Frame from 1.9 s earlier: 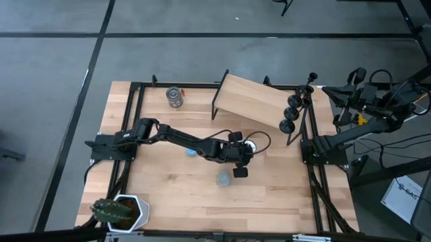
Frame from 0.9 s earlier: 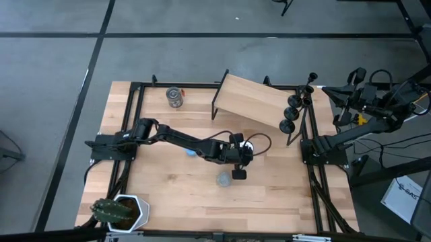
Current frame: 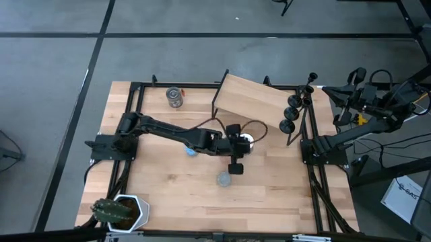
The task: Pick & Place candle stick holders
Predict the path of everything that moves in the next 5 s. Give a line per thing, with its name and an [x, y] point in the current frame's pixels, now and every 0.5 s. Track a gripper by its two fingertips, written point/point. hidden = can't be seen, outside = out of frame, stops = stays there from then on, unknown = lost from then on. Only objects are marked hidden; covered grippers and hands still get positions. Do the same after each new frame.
silver-topped orange can: [244, 143] [243, 118] [241, 92] [241, 82] [239, 83] stops
robot's left gripper: [249, 149]/[249, 149] [246, 121]/[246, 121] [241, 91]/[241, 91] [241, 78]/[241, 78] [245, 84]/[245, 84] [240, 85]/[240, 85] [237, 79]/[237, 79] [237, 77]/[238, 79] [240, 82]/[242, 85] [241, 79]/[242, 81] [242, 82]/[242, 83]

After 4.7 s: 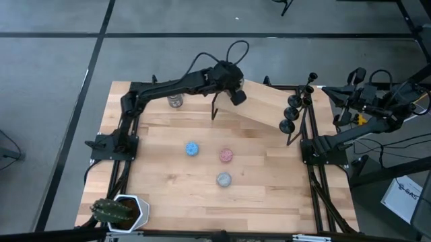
robot's left gripper: [241, 81]/[241, 82] [243, 82]/[243, 82] [240, 71]/[240, 71] [211, 96]/[211, 97] [199, 104]/[201, 109] [180, 106]/[184, 111] [176, 98]/[180, 103] [179, 96]/[183, 100] [179, 96]/[183, 100] [179, 97]/[184, 100] [184, 89]/[190, 91]

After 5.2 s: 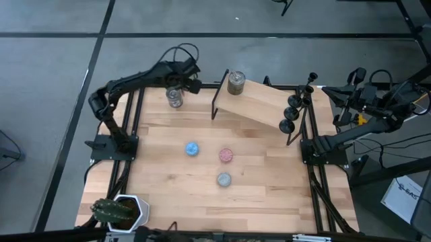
robot's left gripper: [180, 83]/[186, 85] [178, 95]/[183, 97] [172, 100]/[177, 104] [175, 97]/[179, 101] [175, 99]/[179, 103] [176, 100]/[178, 103] [178, 97]/[180, 100] [175, 95]/[179, 99] [175, 98]/[179, 102] [176, 103]/[176, 104] [180, 105]/[180, 105]

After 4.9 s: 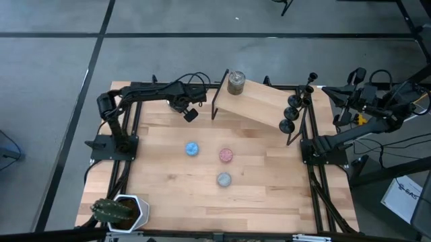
silver-topped grey can: [174, 99] hidden [197, 95] [207, 97] [216, 99] [226, 100] [225, 98] stops
robot's left gripper: [179, 105]/[180, 105] [185, 108]/[185, 108] [200, 97]/[200, 97] [222, 99]/[222, 99] [228, 102]/[228, 102] [230, 103]/[230, 103] [230, 101]/[230, 102] [234, 97]/[236, 101] [221, 113]/[222, 113] [224, 104]/[224, 104] [228, 119]/[228, 119]

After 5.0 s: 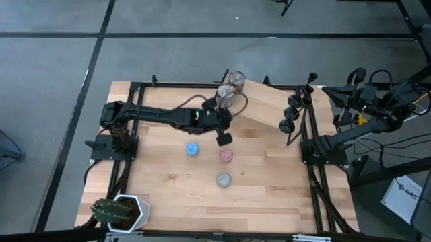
robot's left gripper: [228, 119]/[228, 119] [207, 152]/[207, 152] [197, 161]/[197, 161] [198, 157]/[198, 157] [197, 149]/[197, 149] [201, 150]/[201, 150] [198, 145]/[199, 147] [193, 141]/[199, 151] [188, 142]/[200, 153] [186, 145]/[198, 155] [189, 144]/[201, 153]

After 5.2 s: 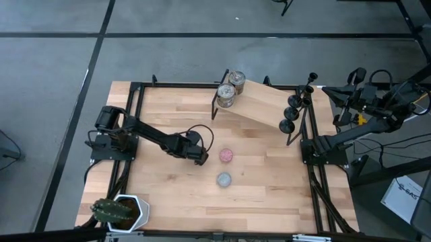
blue candle holder: hidden hidden hidden hidden hidden [255, 116] [255, 110] [255, 114] [255, 113] [254, 109] [251, 97]
robot's left gripper: [190, 143]/[202, 152] [190, 147]/[199, 153] [210, 149]/[217, 157] [231, 137]/[238, 147] [258, 131]/[263, 143] [258, 109]/[264, 120] [256, 102]/[264, 114] [263, 105]/[270, 118] [262, 114]/[265, 121] [257, 121]/[257, 121] [257, 104]/[257, 105]

